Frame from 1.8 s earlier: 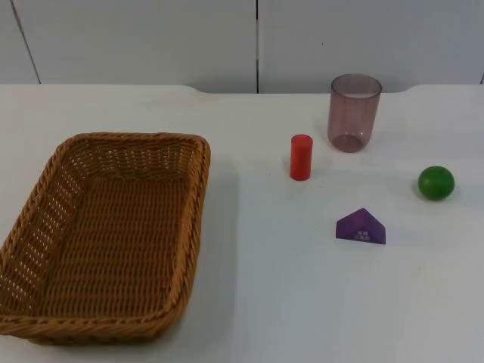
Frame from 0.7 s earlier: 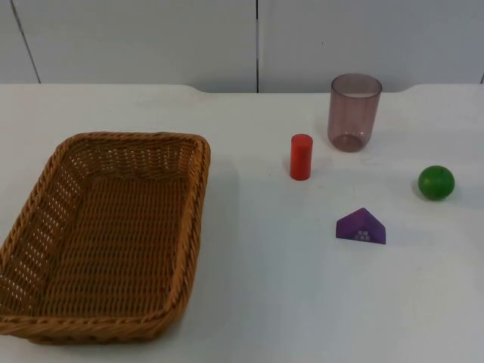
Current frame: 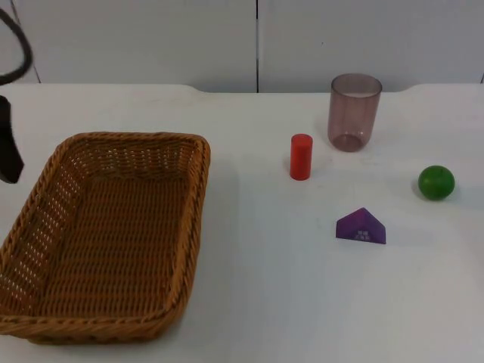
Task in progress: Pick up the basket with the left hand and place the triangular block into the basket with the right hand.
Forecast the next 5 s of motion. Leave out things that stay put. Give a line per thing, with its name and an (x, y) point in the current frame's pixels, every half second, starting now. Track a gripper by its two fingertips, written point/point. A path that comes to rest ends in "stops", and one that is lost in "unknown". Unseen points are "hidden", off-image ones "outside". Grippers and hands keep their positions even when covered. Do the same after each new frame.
brown wicker basket: (106, 237) (106, 237) (108, 237) (108, 217) (125, 217) (138, 221) (136, 230) (135, 239) stops
purple triangular block: (361, 227) (361, 227) (361, 227) (361, 227) (361, 227) (361, 227) (361, 227) (361, 227) (361, 227) (371, 178) (395, 66)
left gripper: (17, 178)/(0, 181) (61, 219)/(11, 218) (60, 232)/(28, 228) (45, 205)/(30, 200) (55, 203)/(39, 199) (65, 210)/(48, 207) (66, 218)/(50, 215) (68, 226)/(52, 222) stops
right gripper: outside outside outside outside outside outside (446, 155)/(463, 130) (408, 199)/(420, 168) (369, 244)/(376, 207) (372, 201)/(380, 166) (397, 85)/(407, 58)

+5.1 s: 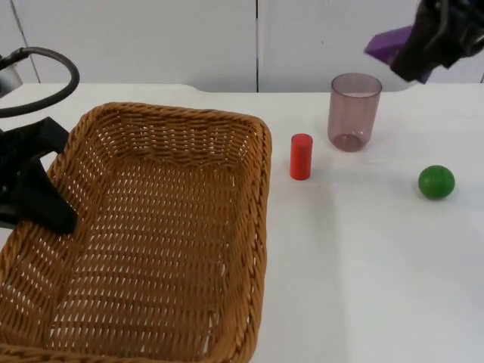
brown wicker basket: (138, 242) (138, 243) (140, 242) (141, 237) (286, 275) (306, 305) (309, 309) stops
purple triangular block: (399, 52) (219, 62) (192, 194) (195, 191) (315, 226) (338, 279) (341, 287) stops
left gripper: (70, 228)/(54, 225) (71, 229)/(54, 225) (73, 228)/(56, 225) (75, 225)/(58, 221) (211, 258)/(194, 255) (234, 305)/(212, 302) outside outside outside outside outside
right gripper: (399, 73)/(410, 46) (218, 81)/(228, 53) (161, 185)/(199, 171) outside outside outside outside outside outside outside outside

